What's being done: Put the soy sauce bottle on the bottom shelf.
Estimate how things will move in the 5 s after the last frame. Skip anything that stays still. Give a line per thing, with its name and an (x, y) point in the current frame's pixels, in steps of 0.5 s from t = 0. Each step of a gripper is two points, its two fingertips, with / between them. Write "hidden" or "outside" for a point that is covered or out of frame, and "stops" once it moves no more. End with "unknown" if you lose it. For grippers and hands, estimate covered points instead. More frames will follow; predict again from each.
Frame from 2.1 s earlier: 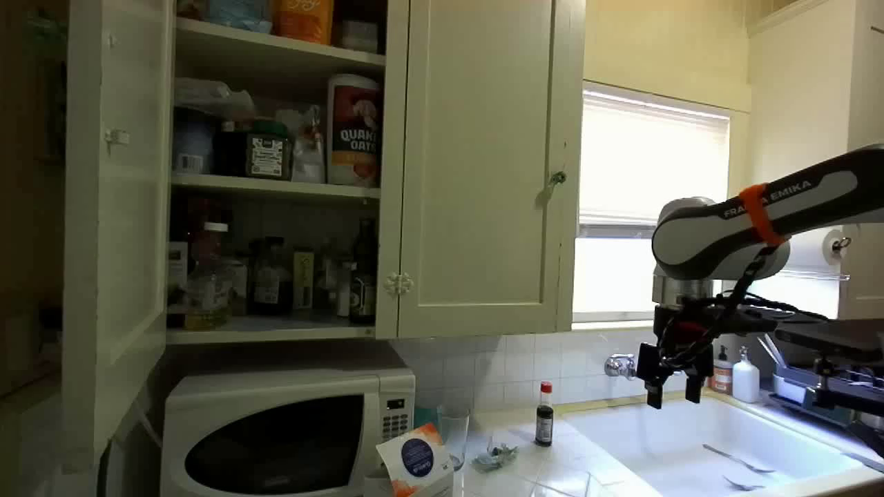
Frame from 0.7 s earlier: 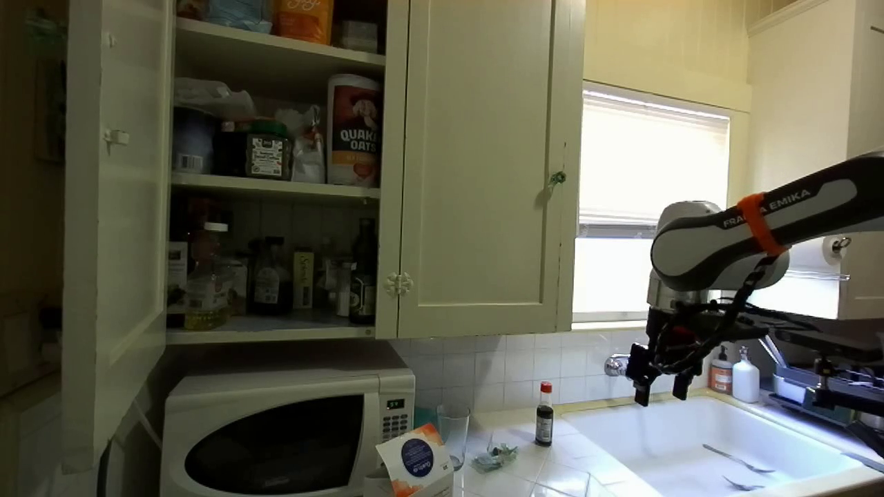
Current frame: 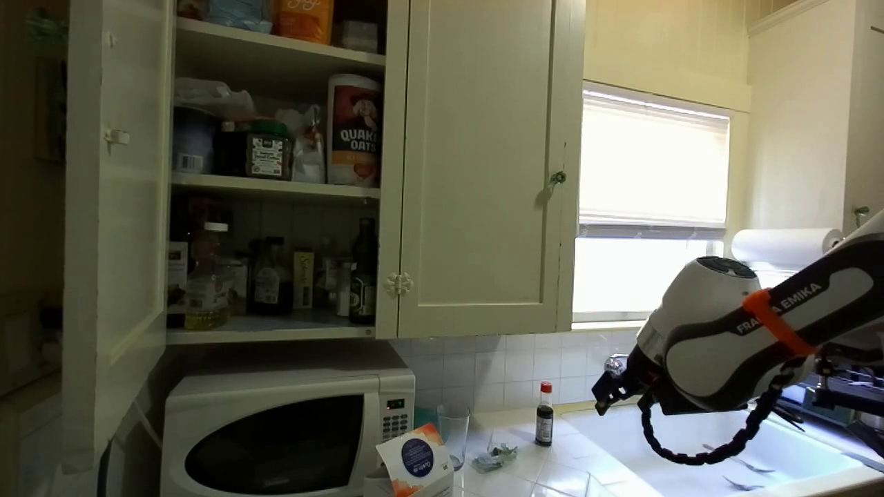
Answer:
gripper: (638, 409)/(599, 412) (651, 406)/(611, 412) (641, 403)/(602, 406) (609, 412)/(573, 412) (639, 398)/(607, 403) (636, 394)/(605, 399) (615, 400)/(585, 407) (590, 406)/(561, 413) (571, 405)/(543, 415) (565, 399)/(538, 408) (557, 392)/(531, 400)

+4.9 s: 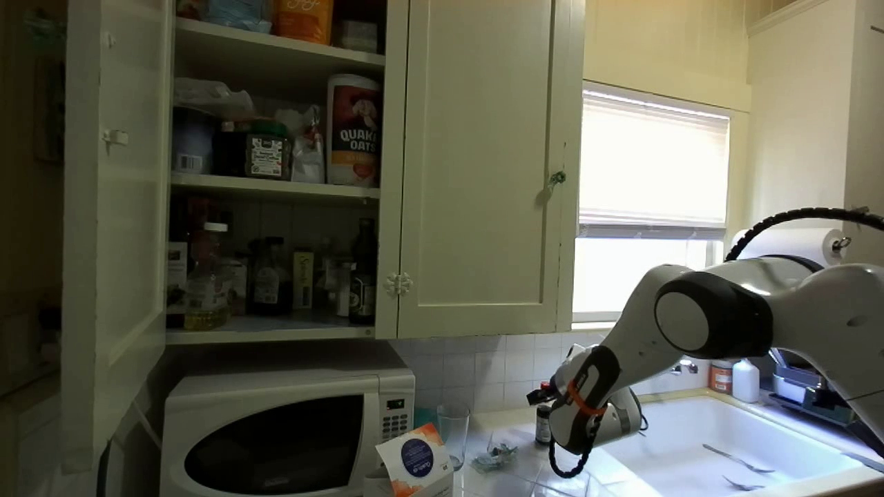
soy sauce bottle with red cap: (544, 417) (544, 417) (544, 417) (544, 417) (546, 418) (552, 420) (564, 424) (574, 422) (584, 421) (573, 421) (560, 420)
gripper: (559, 394)/(532, 402) (558, 390)/(531, 397) (558, 396)/(535, 402) (551, 394)/(536, 397) (549, 392)/(538, 394) (552, 395)/(540, 396) (568, 400)/(556, 402) (578, 398)/(566, 400) (586, 393)/(573, 396) (564, 390)/(553, 395) (563, 392)/(552, 398)

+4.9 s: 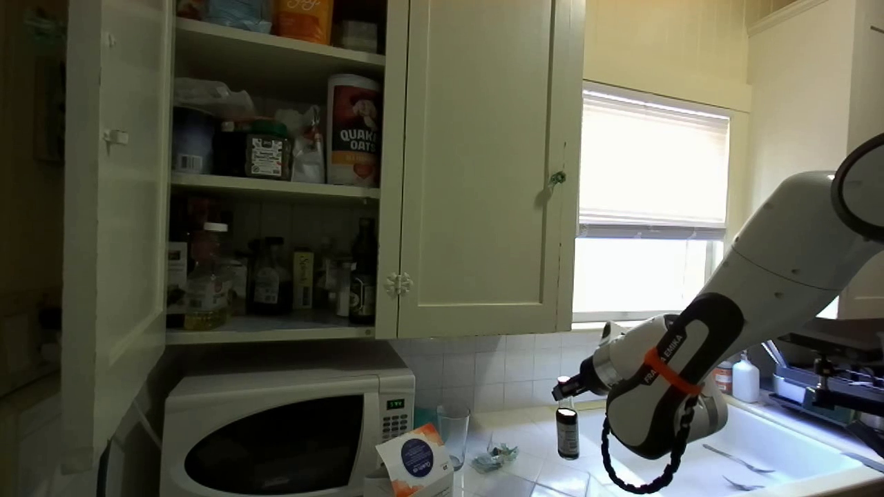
soy sauce bottle with red cap: (566, 421) (542, 418) (486, 411) (453, 374) (437, 364) (402, 349) (363, 313) (348, 291) (347, 285) (337, 289) (318, 289)
gripper: (565, 391)/(554, 396) (538, 388)/(528, 395) (481, 377)/(472, 388) (452, 339)/(442, 350) (431, 324)/(421, 334) (412, 317)/(401, 326) (347, 282)/(332, 288) (369, 234)/(356, 236) (356, 245)/(342, 247) (341, 259)/(326, 261) (326, 258)/(310, 261)

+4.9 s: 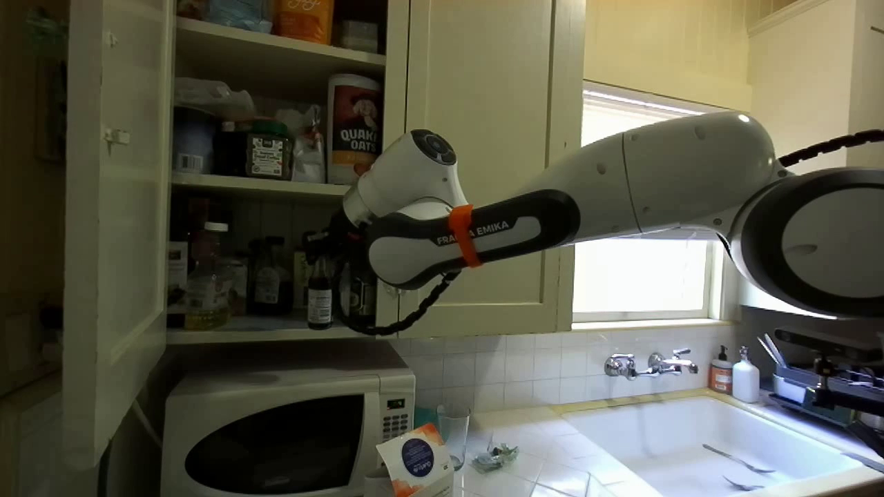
soy sauce bottle with red cap: (320, 289) (301, 292) (291, 276) (296, 277) (303, 277) (312, 282) (320, 286) (325, 287) stops
gripper: (326, 257)/(310, 259) (308, 261)/(292, 264) (301, 242)/(285, 244) (306, 244)/(290, 246) (313, 244)/(297, 246) (322, 251)/(306, 251) (331, 257)/(315, 258) (336, 260)/(321, 261) (339, 256)/(323, 258) (341, 258)/(325, 261) (346, 256)/(322, 260)

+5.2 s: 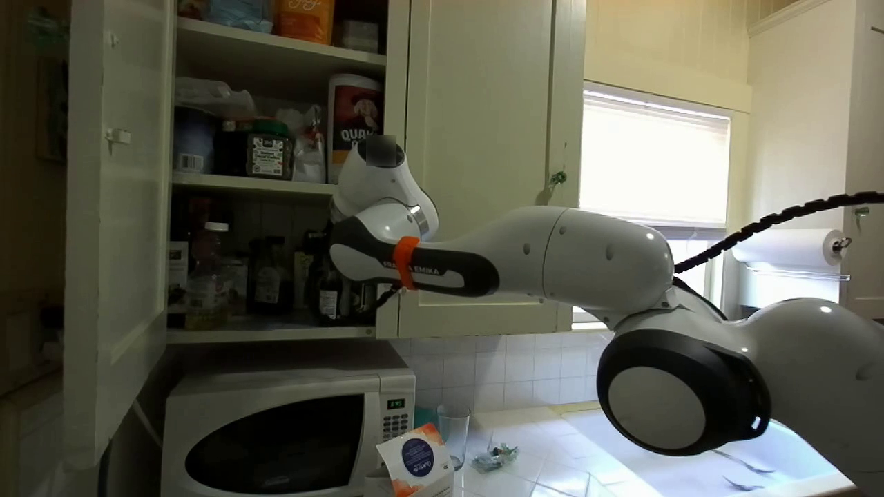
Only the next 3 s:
gripper: (351, 253)/(318, 257) (354, 250)/(315, 255) (349, 242)/(309, 247) (341, 234)/(300, 242) (314, 225)/(270, 234) (284, 220)/(233, 220) (314, 220)/(265, 221)

